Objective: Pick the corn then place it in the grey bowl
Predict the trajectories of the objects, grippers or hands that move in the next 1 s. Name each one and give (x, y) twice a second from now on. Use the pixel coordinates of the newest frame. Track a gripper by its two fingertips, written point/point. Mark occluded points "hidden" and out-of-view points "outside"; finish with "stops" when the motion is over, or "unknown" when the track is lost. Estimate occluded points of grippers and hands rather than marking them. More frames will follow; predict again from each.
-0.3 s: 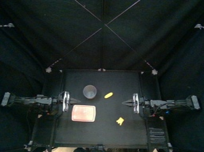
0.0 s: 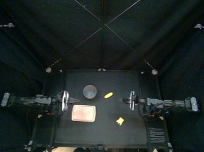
right gripper: (119, 100)/(119, 99) (114, 100)/(115, 95) (111, 100)/(111, 92)

